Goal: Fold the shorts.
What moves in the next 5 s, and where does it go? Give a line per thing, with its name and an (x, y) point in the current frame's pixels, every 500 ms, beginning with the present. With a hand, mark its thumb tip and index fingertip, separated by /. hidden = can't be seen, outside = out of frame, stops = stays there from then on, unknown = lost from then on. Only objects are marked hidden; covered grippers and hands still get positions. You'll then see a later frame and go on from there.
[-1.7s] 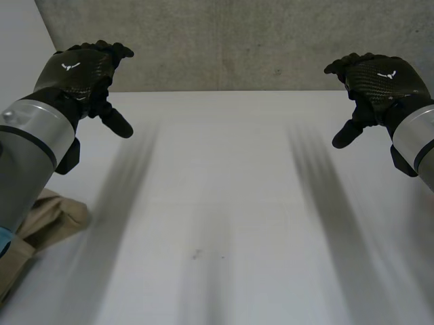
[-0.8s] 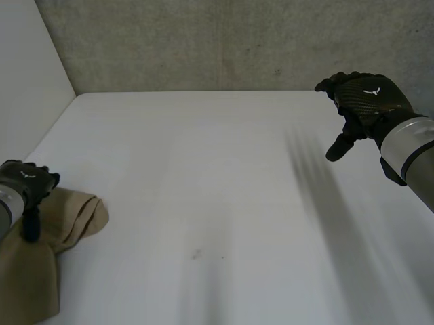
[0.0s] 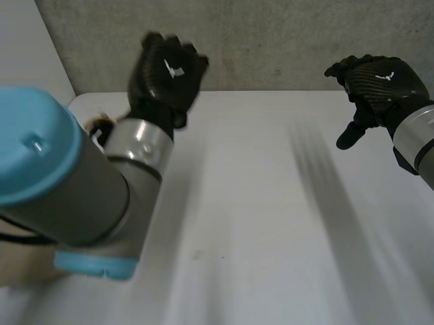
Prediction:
khaki shorts: (37, 234) (52, 212) (70, 174) (251, 181) (248, 216) (238, 229) (230, 198) (213, 158) (205, 166) (203, 184) (203, 184)
left robot hand: (180, 125)/(205, 63) (137, 126)/(156, 79) (105, 103)/(117, 66) (211, 185)/(230, 133) (174, 209)/(186, 131) (158, 246)/(167, 184) (149, 181)/(155, 149) (163, 148)/(170, 100) (150, 202)/(158, 148) (128, 249)/(135, 204) (132, 244)/(138, 208)
right robot hand: (340, 146)/(326, 74) (337, 150)/(322, 79) (335, 153)/(319, 83) (342, 142)/(329, 71) (336, 175)/(303, 113) (294, 219)/(263, 168) (275, 154)/(255, 118) (285, 113)/(272, 83) (294, 156)/(283, 128) (301, 197)/(290, 172) (301, 201)/(290, 175)

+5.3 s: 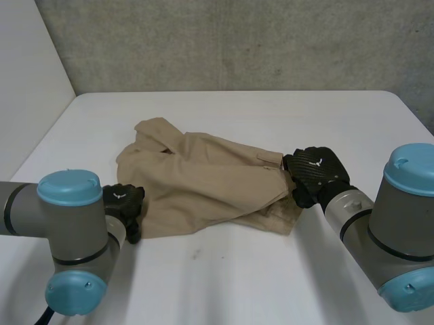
khaki shorts: (203, 184) (207, 175) (214, 173) (220, 171) (221, 174) (222, 177) (222, 179) stops
left robot hand: (135, 240)/(140, 210) (117, 168)/(120, 152) (117, 139)/(119, 124) (117, 110)/(119, 95) (128, 159)/(133, 130) (139, 208)/(147, 165) (138, 231)/(147, 182) (130, 236)/(137, 186) (128, 249)/(140, 199) (133, 262)/(150, 215) (141, 260)/(157, 222)
right robot hand: (300, 203)/(290, 176) (302, 197)/(292, 172) (323, 155)/(313, 133) (343, 114)/(334, 93) (334, 163)/(323, 133) (326, 212)/(312, 174) (318, 230)/(301, 191) (311, 227)/(291, 194) (314, 221)/(297, 192) (319, 217)/(307, 190) (319, 220)/(307, 192)

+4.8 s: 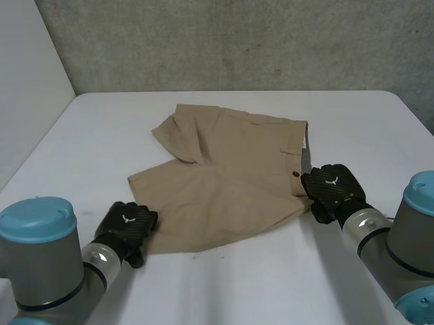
khaki shorts: (218, 179) (218, 179) (224, 186) (229, 198) (230, 212) (229, 214) (228, 214) (227, 215) (227, 216) stops
left robot hand: (138, 264)/(155, 223) (144, 255)/(159, 220) (121, 240)/(133, 216) (116, 240)/(131, 207) (142, 217)/(163, 168) (152, 171)/(172, 132) (135, 189)/(157, 152) (119, 208)/(142, 171) (116, 222)/(136, 189) (129, 238)/(148, 198) (154, 291)/(173, 236)
right robot hand: (319, 219)/(307, 191) (319, 221)/(307, 193) (338, 219)/(326, 197) (346, 233)/(332, 213) (343, 256)/(325, 233) (343, 255)/(325, 233) (342, 255)/(324, 233) (342, 255)/(323, 232) (341, 256)/(323, 233) (339, 237)/(325, 216) (334, 225)/(322, 205)

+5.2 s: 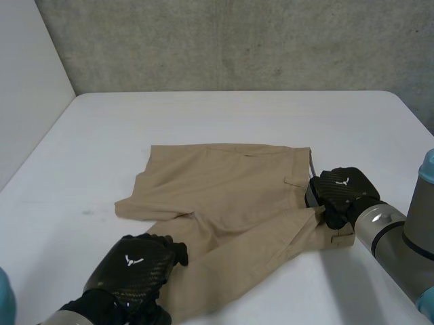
khaki shorts: (225, 219) (226, 217) (229, 224) (234, 252) (227, 225) (220, 196) (222, 200) (222, 198) (222, 198) (243, 202) (264, 206)
left robot hand: (165, 321)/(184, 261) (167, 314)/(183, 273) (162, 306)/(173, 283) (148, 324)/(161, 305) (145, 204)/(155, 186) (153, 165)/(161, 144) (161, 181)/(180, 131) (144, 139)/(156, 93) (155, 192)/(173, 137) (146, 201)/(166, 142) (137, 210)/(159, 146)
right robot hand: (332, 225)/(319, 205) (331, 227)/(317, 207) (345, 241)/(329, 220) (382, 274)/(361, 251) (331, 203)/(317, 186) (300, 168)/(292, 148) (309, 178)/(292, 130) (315, 188)/(297, 138) (323, 225)/(307, 173) (346, 204)/(330, 164) (368, 182)/(354, 156)

